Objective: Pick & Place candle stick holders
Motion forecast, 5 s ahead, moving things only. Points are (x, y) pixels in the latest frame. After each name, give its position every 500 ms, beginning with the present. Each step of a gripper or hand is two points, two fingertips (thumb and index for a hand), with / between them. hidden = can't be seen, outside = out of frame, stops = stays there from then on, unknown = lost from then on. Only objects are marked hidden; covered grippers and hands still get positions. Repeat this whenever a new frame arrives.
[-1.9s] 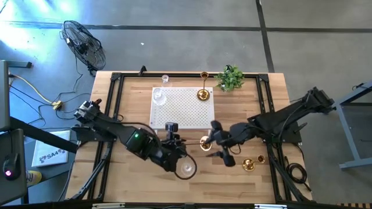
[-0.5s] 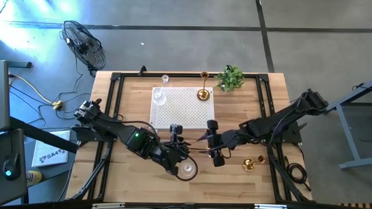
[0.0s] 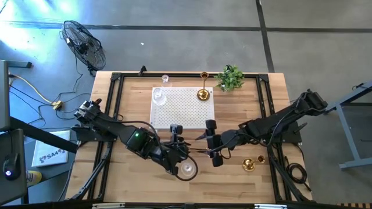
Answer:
gold candlestick holder: (199, 150) (199, 149) (199, 149) (199, 147) (199, 145) (200, 143) (207, 139) (220, 127) (224, 114) (216, 112) (213, 112)
robot's left gripper: (191, 145)/(190, 151) (191, 145)/(190, 151) (191, 145)/(190, 151) (192, 145)/(191, 151) (192, 145)/(191, 152) (193, 144)/(191, 155) (187, 146)/(186, 157) (181, 145)/(180, 156) (178, 145)/(178, 156) (175, 145)/(175, 156) (174, 148)/(174, 158)
robot's right gripper: (197, 151)/(195, 141) (196, 150)/(195, 139) (196, 150)/(195, 140) (196, 150)/(195, 143) (196, 148)/(196, 147) (197, 144)/(197, 143) (207, 140)/(207, 139) (218, 126)/(218, 126) (223, 113)/(223, 112) (212, 112)/(212, 111) (210, 110)/(210, 110)

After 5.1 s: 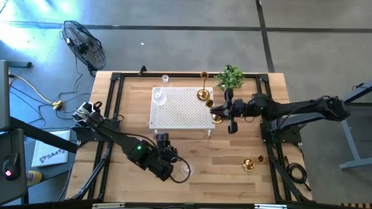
gold candlestick holder: (214, 113) (216, 105) (213, 104) (209, 102) (207, 101) stops
robot's right gripper: (210, 111)/(210, 110) (212, 104)/(212, 103) (209, 102)/(209, 102) (206, 100)/(206, 100) (204, 99)/(204, 98) (204, 100)/(204, 100) (206, 98)/(206, 97) (203, 98)/(203, 98) (202, 100)/(202, 99) stops

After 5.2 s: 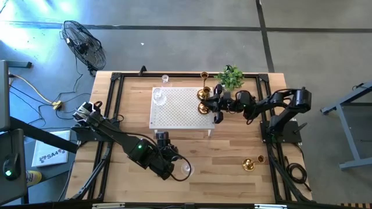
robot's left gripper: (174, 147)/(174, 157) (174, 147)/(174, 157) (172, 148)/(172, 158) (171, 149)/(171, 159) (170, 151)/(170, 162) (169, 156)/(168, 168) (167, 126)/(169, 138) (166, 97)/(171, 109) (169, 84)/(172, 95) (161, 64)/(166, 74) (160, 58)/(164, 67)
robot's right gripper: (201, 102)/(201, 100) (200, 105)/(200, 101) (201, 107)/(201, 98) (203, 109)/(202, 99) (207, 112)/(207, 102) (213, 113)/(213, 103) (217, 127)/(214, 117) (221, 143)/(216, 133) (222, 148)/(218, 138) (221, 147)/(219, 136) (220, 144)/(219, 134)

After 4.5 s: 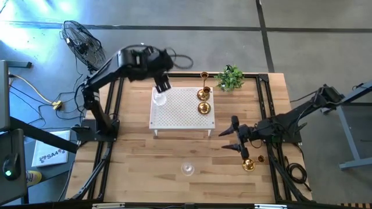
human hand: outside outside outside outside (148, 204)/(130, 202) (152, 204)/(133, 202) (157, 204)/(140, 203) (160, 203)/(143, 203) stops
robot's left gripper: (161, 64)/(166, 74) (160, 58)/(164, 67) (155, 52)/(158, 59) (154, 53)/(160, 57) (161, 58)/(167, 60) (160, 59)/(167, 60) (161, 63)/(168, 64) (162, 66)/(169, 68) stops
robot's right gripper: (221, 147)/(219, 136) (220, 144)/(219, 134) (216, 143)/(216, 133) (216, 140)/(216, 131) (216, 141)/(216, 131) (216, 142)/(216, 132) stops

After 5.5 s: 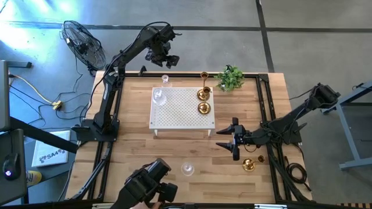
human hand: (160, 203)/(143, 203) (161, 204)/(144, 204) (161, 205)/(145, 205) (161, 206)/(147, 205) (162, 204)/(148, 203) (162, 204)/(148, 203) (161, 205)/(146, 203) (161, 205)/(147, 203) (163, 206)/(149, 204) (164, 206)/(150, 204) (166, 206)/(152, 205)
robot's left gripper: (163, 67)/(170, 68) (162, 67)/(169, 68) (162, 68)/(169, 70) (162, 70)/(169, 72) (162, 73)/(170, 75) stops

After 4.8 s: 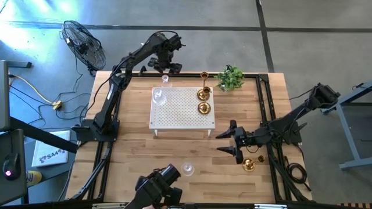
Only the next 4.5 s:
robot's left gripper: (163, 74)/(170, 76) (163, 74)/(170, 75) (164, 77)/(171, 79) (163, 78)/(170, 80) (163, 77)/(170, 79) (165, 77)/(172, 79) (165, 77)/(172, 80) (166, 78)/(171, 80) (167, 83)/(171, 84) (168, 84)/(169, 84)

